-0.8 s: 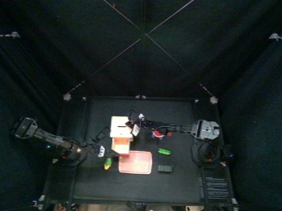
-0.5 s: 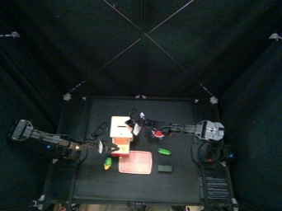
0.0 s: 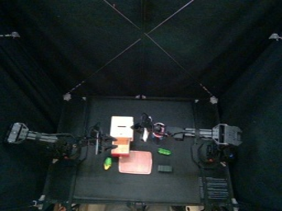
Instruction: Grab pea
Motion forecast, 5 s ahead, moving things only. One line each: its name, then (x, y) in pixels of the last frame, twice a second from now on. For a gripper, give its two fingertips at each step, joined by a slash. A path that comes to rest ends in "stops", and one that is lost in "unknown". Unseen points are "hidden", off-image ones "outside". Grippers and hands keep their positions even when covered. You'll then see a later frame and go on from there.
right gripper: (130, 128)/(131, 126) (143, 142)/(143, 140) (156, 156)/(156, 153) (159, 156)/(159, 149) (161, 156)/(162, 147) (162, 156)/(164, 147) (162, 156)/(165, 147) (161, 156)/(164, 147) (161, 156)/(163, 148) stops

